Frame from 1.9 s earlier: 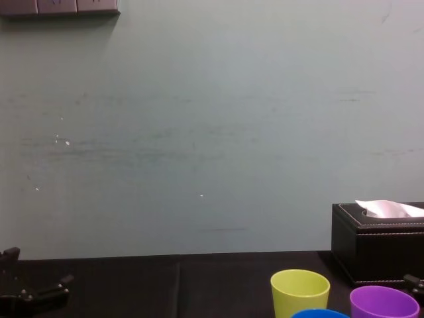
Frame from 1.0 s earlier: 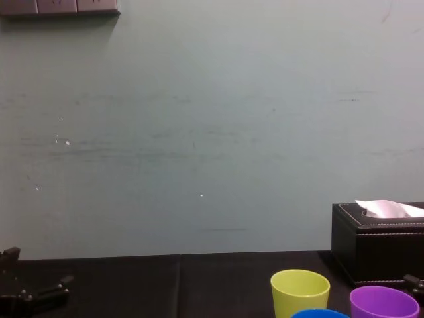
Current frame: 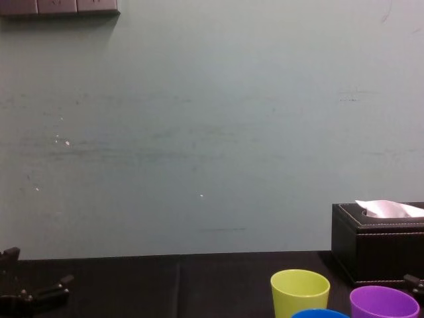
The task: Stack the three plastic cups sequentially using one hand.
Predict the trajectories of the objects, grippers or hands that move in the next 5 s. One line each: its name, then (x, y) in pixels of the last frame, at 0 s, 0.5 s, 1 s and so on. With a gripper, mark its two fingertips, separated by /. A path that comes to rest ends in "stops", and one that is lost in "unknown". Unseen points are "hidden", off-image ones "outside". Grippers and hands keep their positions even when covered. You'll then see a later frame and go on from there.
right gripper: (406, 280)/(423, 264) (405, 273)/(423, 258) (405, 267)/(423, 251) (404, 263)/(423, 248) outside outside outside outside outside (372, 317)/(421, 313) (367, 317)/(417, 307)

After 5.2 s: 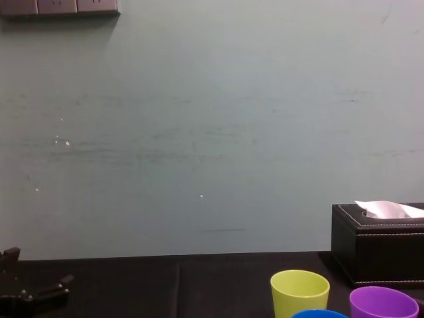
purple plastic cup: (384, 306) (384, 306) (384, 306) (384, 306) (384, 306) (382, 305) (380, 258) (331, 219) (314, 231) (297, 243) (295, 254)
right gripper: (363, 317)/(415, 303) (354, 317)/(409, 303) (348, 317)/(405, 302) (342, 317)/(401, 302) (342, 317)/(398, 302) (347, 317)/(396, 302) (351, 241)/(399, 229) (300, 200)/(350, 191) (284, 214)/(332, 203) (268, 227)/(315, 215) (266, 240)/(312, 227)

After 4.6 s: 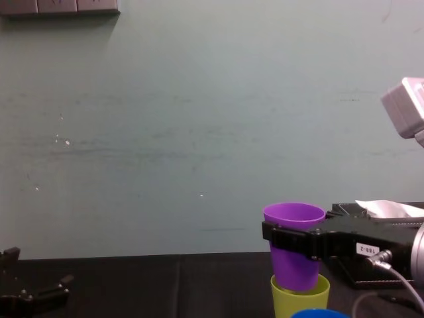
purple plastic cup: (294, 246) (295, 256) (297, 267) (298, 284) (300, 296) stops
right gripper: (264, 230)/(311, 217) (266, 242)/(312, 229) (267, 255)/(313, 241) (266, 263)/(313, 247) (267, 256)/(315, 240) (307, 246)/(355, 231) outside outside outside outside outside

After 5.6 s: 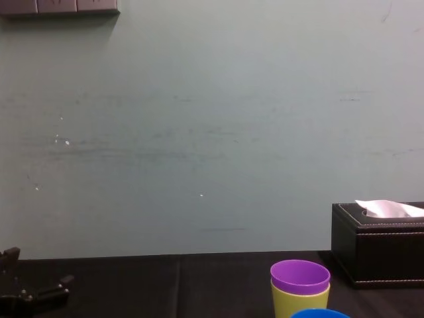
blue plastic cup: (320, 315) (320, 315) (321, 314) (326, 308) (328, 288) (310, 238) (291, 225) (293, 240) (296, 258) (298, 276) (300, 287)
right gripper: outside outside outside outside (302, 295)/(354, 272) (285, 232)/(335, 212) (267, 219)/(311, 199) (267, 230)/(311, 210) (267, 233)/(310, 212) (266, 236)/(310, 213) (285, 234)/(331, 214)

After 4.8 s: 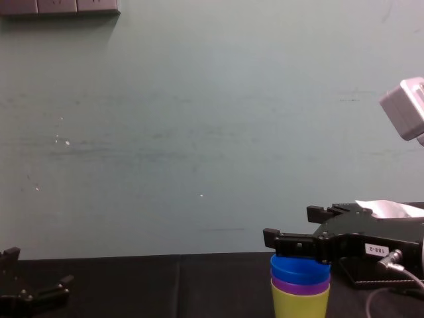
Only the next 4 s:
right gripper: (266, 237)/(309, 214) (314, 229)/(363, 213) (333, 251)/(386, 234) (338, 263)/(393, 245) stops

